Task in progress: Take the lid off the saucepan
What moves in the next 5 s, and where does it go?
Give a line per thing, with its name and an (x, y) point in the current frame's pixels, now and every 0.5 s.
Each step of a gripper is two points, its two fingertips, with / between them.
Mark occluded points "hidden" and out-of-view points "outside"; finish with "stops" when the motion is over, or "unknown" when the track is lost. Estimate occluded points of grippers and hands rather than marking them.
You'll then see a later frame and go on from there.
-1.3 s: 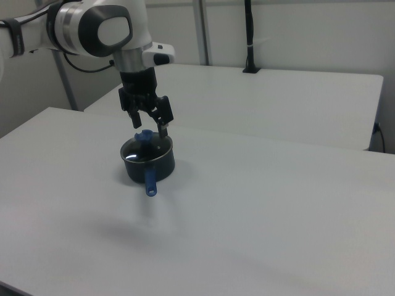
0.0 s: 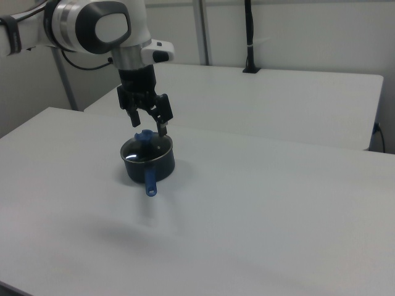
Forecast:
glass lid with blue knob: (146, 147) (146, 147) (146, 147) (146, 147) (147, 146) (148, 142) (150, 139) (180, 139) (217, 159) (246, 186) (253, 205)
black robot gripper: (136, 126)/(163, 135) (134, 123)/(160, 132) (131, 124)/(154, 134) (134, 128)/(152, 137) (137, 130)/(153, 138) (140, 128)/(153, 136) (143, 126)/(154, 133) (174, 126)/(184, 133) (212, 145)/(222, 152) (242, 173)/(253, 180) (249, 192)/(260, 200)

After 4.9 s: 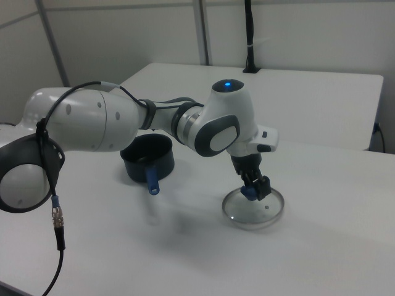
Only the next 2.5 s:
black robot gripper: (249, 192)/(260, 200) (246, 194)/(261, 205) (233, 189)/(251, 201) (193, 162)/(214, 173) (153, 135)/(176, 145) (125, 117)/(151, 126)

